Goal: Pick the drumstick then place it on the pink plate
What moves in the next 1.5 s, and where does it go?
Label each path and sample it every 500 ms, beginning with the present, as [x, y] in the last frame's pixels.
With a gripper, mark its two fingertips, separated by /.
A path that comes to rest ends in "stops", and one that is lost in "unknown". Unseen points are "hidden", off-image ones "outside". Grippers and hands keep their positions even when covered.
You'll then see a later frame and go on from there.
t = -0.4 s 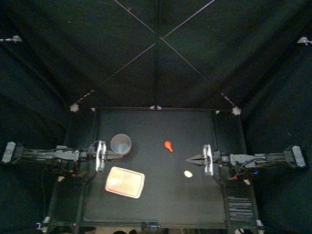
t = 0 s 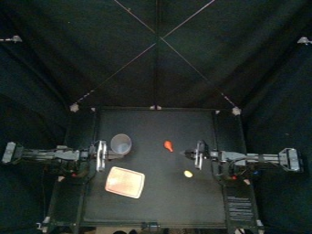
right gripper: [179, 153]/[179, 152] [175, 151]/[177, 148] [172, 151]/[176, 147] [169, 151]/[175, 146]

